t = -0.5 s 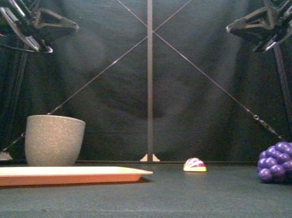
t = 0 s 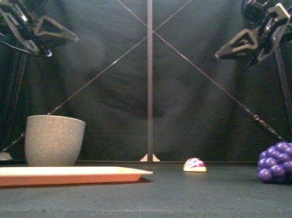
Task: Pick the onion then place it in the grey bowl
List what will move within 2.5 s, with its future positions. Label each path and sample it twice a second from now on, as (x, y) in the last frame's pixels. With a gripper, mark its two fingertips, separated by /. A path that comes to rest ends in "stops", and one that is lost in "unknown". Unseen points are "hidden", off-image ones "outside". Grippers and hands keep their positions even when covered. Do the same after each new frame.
left gripper: (78, 39)/(77, 41) (78, 39)/(77, 41) (78, 41)/(77, 43) (78, 43)/(77, 44) (77, 44)/(76, 45) (77, 45)/(76, 47)
right gripper: (215, 55)/(217, 57) (208, 88)/(211, 102) (196, 127)/(202, 134) (188, 159)/(197, 160) (191, 166)/(200, 166) (183, 167)/(190, 166)

